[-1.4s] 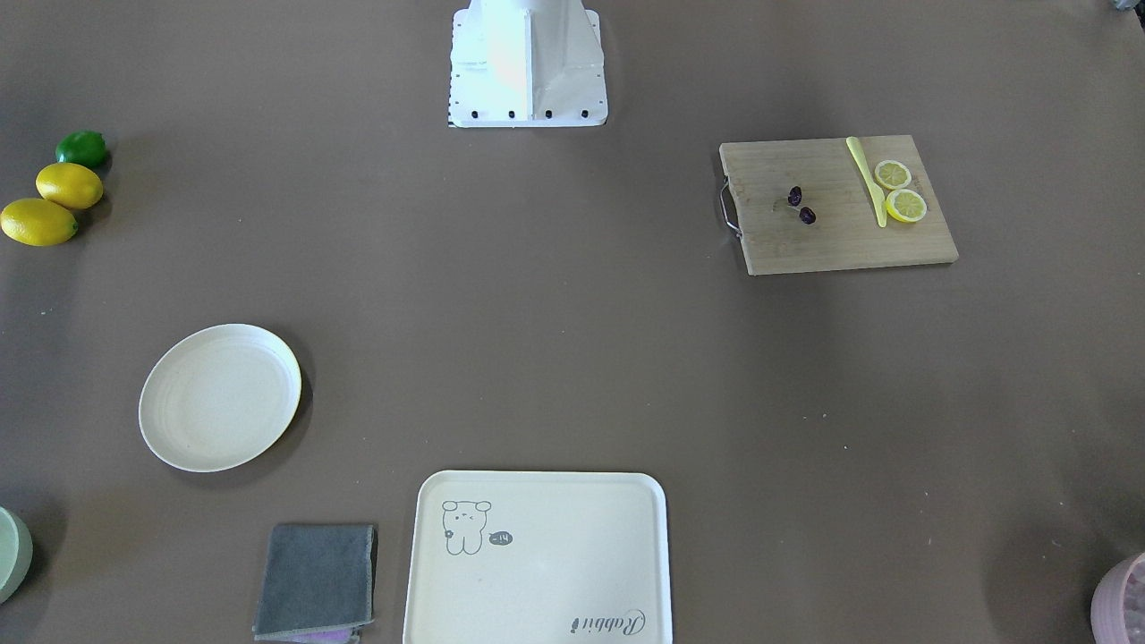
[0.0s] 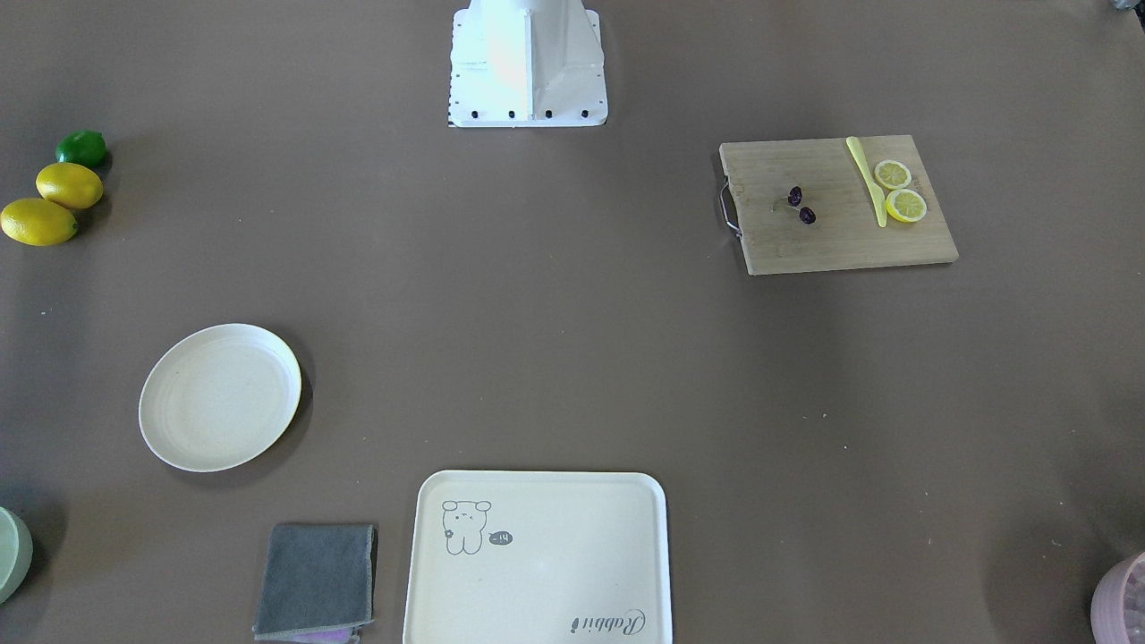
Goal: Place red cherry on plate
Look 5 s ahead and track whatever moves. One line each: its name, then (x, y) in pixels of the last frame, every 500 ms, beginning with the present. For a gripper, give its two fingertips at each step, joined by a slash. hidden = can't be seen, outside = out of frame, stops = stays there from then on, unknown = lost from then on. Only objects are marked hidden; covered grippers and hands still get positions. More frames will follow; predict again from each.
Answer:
round white plate: (220, 397) (220, 397) (220, 397) (220, 397) (220, 397) (321, 362) (431, 324) (522, 294) (539, 295) (556, 297) (560, 297)
robot's left gripper: outside outside outside/(1127, 227) outside/(1122, 226) outside/(1121, 226) outside/(1108, 228) outside/(1105, 228) outside/(1093, 229) outside/(1087, 229) (1085, 256)/(1017, 229) (927, 248)/(868, 228)
robot's right gripper: outside outside (49, 312)/outside (150, 350)/(97, 351) (191, 367)/(158, 366) (196, 363)/(192, 363) (322, 322)/(319, 322) (468, 270)/(465, 270) (512, 275)/(501, 272) (508, 285)/(449, 278) (355, 331)/(285, 325)

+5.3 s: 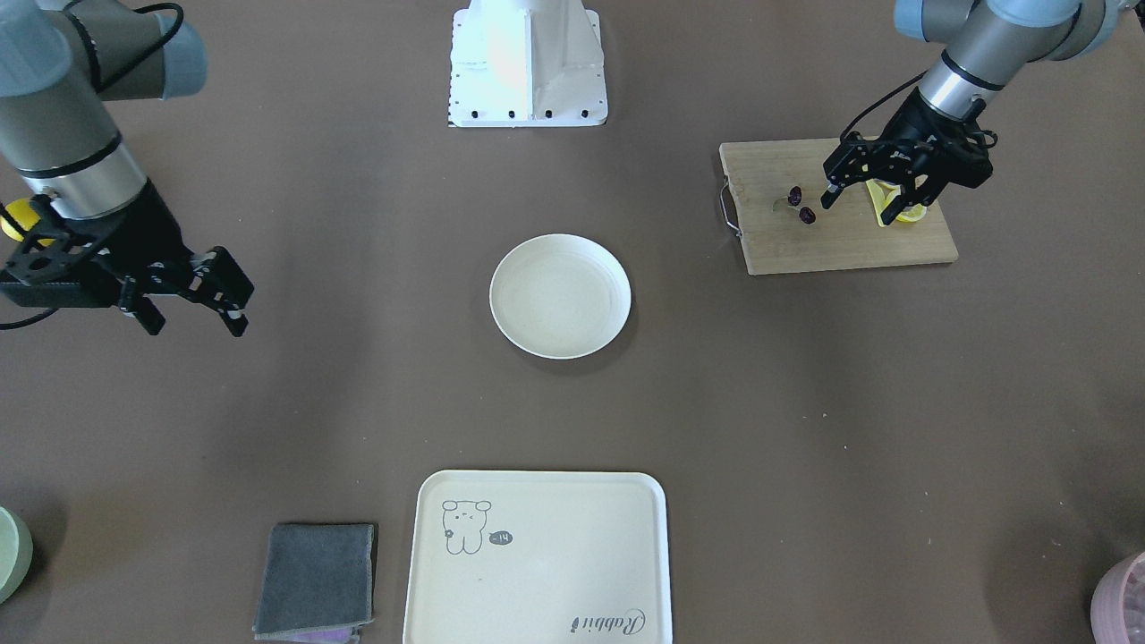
pair of dark red cherries: (798, 206) (799, 206) (800, 206) (801, 206) (750, 207) (700, 208) (654, 217) (622, 243) (590, 269) (567, 288) (567, 288)
robot's left gripper: (883, 223)/(827, 208) (847, 212)/(795, 206) (827, 216)/(799, 212) (817, 216)/(807, 215) (811, 216)/(805, 215) (757, 209)/(752, 207) (640, 225)/(634, 224) (586, 263)/(579, 262) (612, 269)/(560, 262) (656, 276)/(593, 271) (885, 276)/(806, 268)
robot's right gripper: (244, 332)/(167, 331) (154, 325)/(72, 326) (146, 324)/(63, 325) (145, 324)/(63, 325) (143, 324)/(61, 325) (127, 323)/(44, 324) (70, 309)/outside outside outside outside outside

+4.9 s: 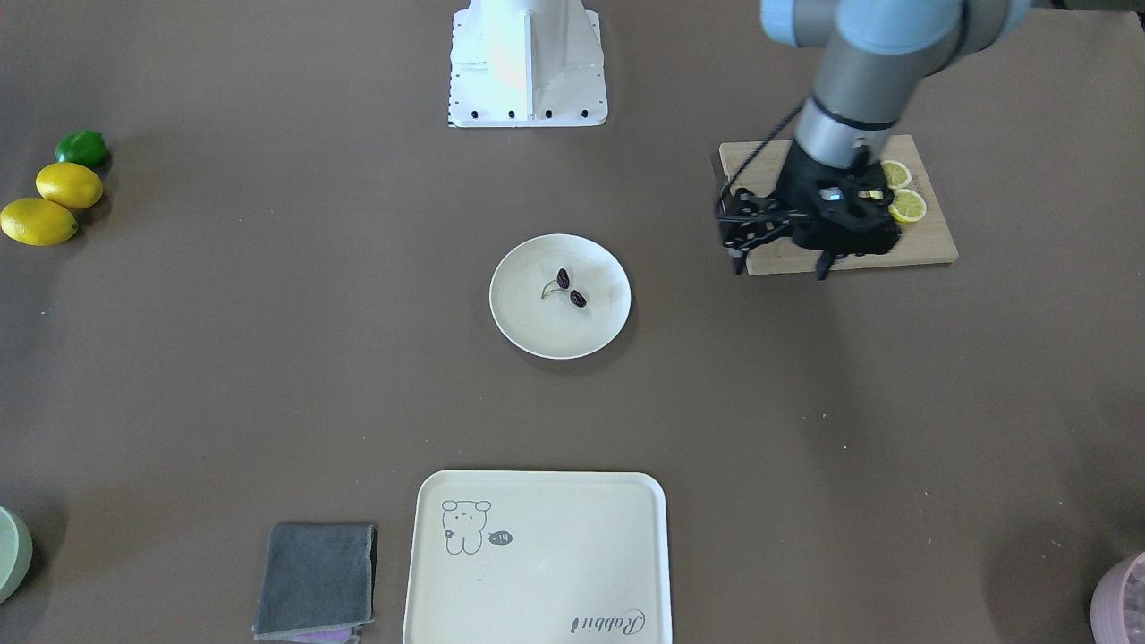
robot's left gripper: (817, 276)/(741, 270) outside/(1110, 258) outside outside outside outside outside outside stops

